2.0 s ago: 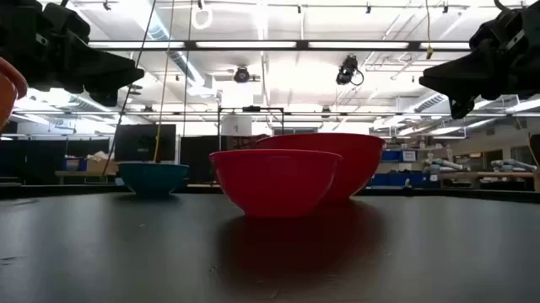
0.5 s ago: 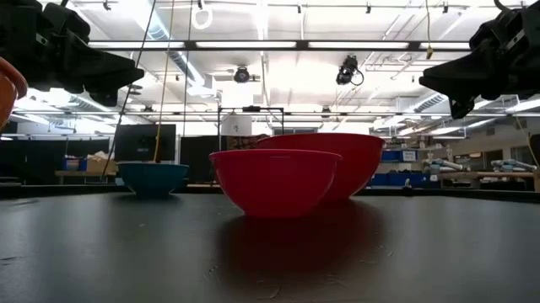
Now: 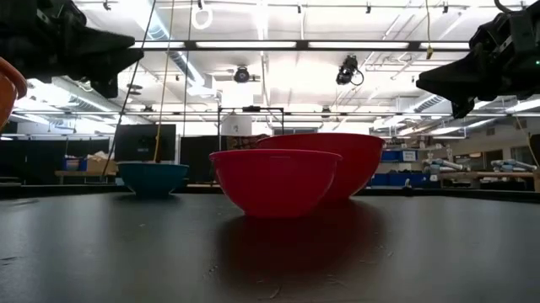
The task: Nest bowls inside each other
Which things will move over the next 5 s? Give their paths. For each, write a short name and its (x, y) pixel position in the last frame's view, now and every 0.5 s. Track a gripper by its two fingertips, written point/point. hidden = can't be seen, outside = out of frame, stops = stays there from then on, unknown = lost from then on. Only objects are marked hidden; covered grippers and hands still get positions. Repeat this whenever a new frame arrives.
orange bowl: (8, 91) (8, 91) (8, 91) (8, 91) (8, 91) (8, 91) (8, 91) (11, 93) (16, 98) (25, 104) (40, 119)
left gripper: (135, 40)/(144, 54) (136, 58)/(144, 72) (130, 75)/(144, 77) (109, 81)/(141, 66) (92, 85)/(120, 108) (73, 93)/(103, 116) (54, 101)/(85, 123) (38, 101)/(68, 121) (29, 87)/(49, 103) (23, 76)/(40, 93) (52, 85)/(78, 99)
right gripper: (419, 75)/(416, 83) (418, 54)/(415, 64) (408, 90)/(409, 98) (404, 115)/(409, 124) (385, 110)/(392, 127) (363, 106)/(372, 121) (341, 103)/(351, 116) (278, 97)/(289, 109) (154, 86)/(165, 101) (57, 85)/(69, 100) (81, 99)/(95, 112)

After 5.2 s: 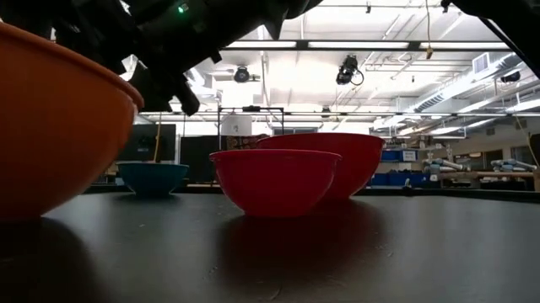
orange bowl: (46, 125) (52, 126) (63, 119) (128, 118) (230, 121) (314, 134) hidden hidden hidden hidden hidden
small pink bowl: (275, 181) (275, 181) (275, 181) (280, 181) (289, 181) (295, 181) stops
left gripper: (63, 88)/(93, 101) (89, 88)/(118, 101) (101, 67)/(133, 83) (115, 55)/(141, 68) (130, 49)/(144, 56) (156, 39)/(161, 41) (242, 67)/(248, 65) (321, 116)/(328, 112) (324, 112)/(332, 107) (315, 110)/(325, 104) (288, 125)/(295, 122)
right gripper: (91, 105)/(105, 116) (94, 103)/(103, 109) (123, 111)/(129, 116) (184, 111)/(189, 115) (266, 106)/(271, 110) (335, 115)/(339, 117) (375, 126)/(380, 128) (440, 102)/(446, 104) (496, 82)/(501, 88) outside outside

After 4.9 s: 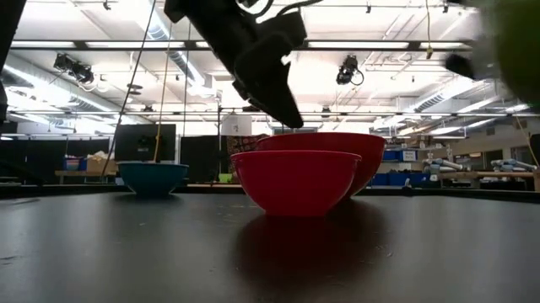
green bowl: (523, 49) (341, 92) (316, 115) hidden hidden hidden hidden hidden hidden hidden hidden
teal bowl: (153, 178) (153, 178) (153, 178) (153, 178) (153, 178) (153, 178) (155, 178) (158, 178) (181, 159) (220, 129) (259, 99)
large red bowl: (320, 164) (320, 164) (320, 164) (320, 164) (320, 164) (320, 164) (320, 164) (320, 164) (320, 164) (325, 164) (333, 164)
left gripper: (295, 128)/(303, 125) (257, 113)/(262, 111) (231, 110)/(236, 108) (226, 123)/(231, 121) (217, 127)/(222, 125) (214, 143)/(219, 141) (195, 166)/(199, 164) (171, 189)/(174, 185) (185, 170)/(189, 167) (215, 141)/(219, 138) (250, 115)/(253, 111)
right gripper: outside (360, 88)/(365, 90) (341, 128)/(347, 131) (338, 134)/(345, 139) (332, 99)/(339, 106) (325, 88)/(332, 94) (326, 96)/(333, 101) (325, 100)/(333, 105) (321, 94)/(328, 100) (311, 84)/(317, 92) (297, 73)/(303, 81)

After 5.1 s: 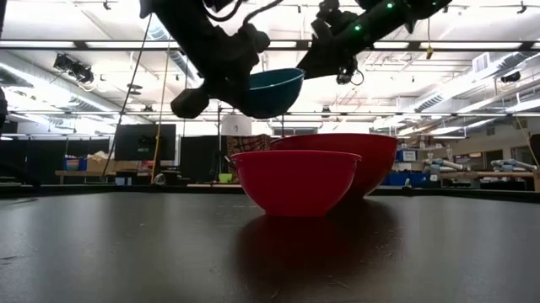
teal bowl: (267, 93) (271, 89) (273, 95) (308, 114) (346, 140) hidden hidden hidden hidden hidden hidden
small pink bowl: (295, 181) (295, 181) (295, 181) (295, 181) (295, 181) (295, 181) (295, 181) (293, 181) (265, 176) (283, 154) (310, 130)
left gripper: (256, 109)/(260, 105) (262, 106)/(265, 102) (262, 109)/(266, 105) (263, 109)/(270, 102) (272, 108)/(278, 104) (271, 109)/(279, 101) (267, 130)/(273, 119) (259, 163)/(272, 152) (248, 166)/(256, 159) (273, 141)/(278, 136) (302, 111)/(306, 107)
right gripper: (294, 71)/(300, 78) (289, 56)/(297, 61) (289, 77)/(294, 81) (312, 101)/(317, 104) (339, 133)/(344, 136) (338, 136)/(346, 138) (345, 94)/(352, 104) (354, 113)/(361, 121) (349, 114)/(356, 123) (334, 108)/(341, 116) (321, 104)/(327, 109)

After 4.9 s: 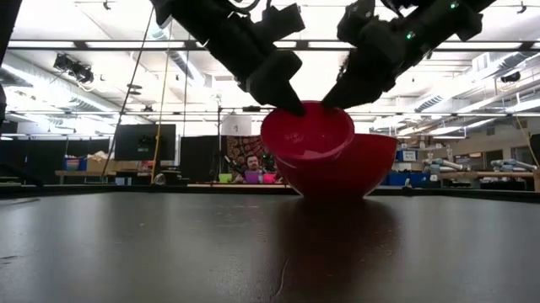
small pink bowl: (307, 135) (321, 114) (333, 132) hidden hidden hidden hidden hidden hidden hidden hidden
left gripper: (300, 116)/(305, 112) (306, 93)/(313, 88) (285, 72)/(290, 68) (281, 90)/(285, 85) (274, 91)/(279, 87) (273, 106)/(279, 103) (230, 38)/(226, 53) (189, 58)/(187, 69) (177, 63)/(180, 73) (167, 61)/(171, 70) (160, 63)/(163, 73)
right gripper: (321, 104)/(327, 109) (323, 104)/(327, 107) (342, 126)/(346, 128) (341, 146)/(348, 149) (349, 93)/(355, 99) (387, 45)/(381, 61) (418, 2)/(413, 10) (421, 23)/(416, 33) (413, 51)/(410, 61) (414, 68)/(411, 78) (415, 66)/(412, 76)

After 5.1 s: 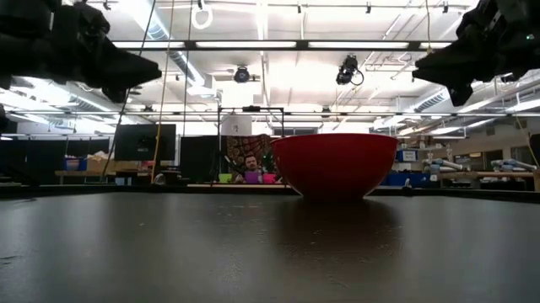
left gripper: (159, 65)/(162, 74) (142, 54)/(147, 62) (142, 70)/(147, 78) (143, 75)/(148, 84) stops
right gripper: (415, 63)/(412, 73) (429, 44)/(424, 55) (429, 62)/(423, 73) stops

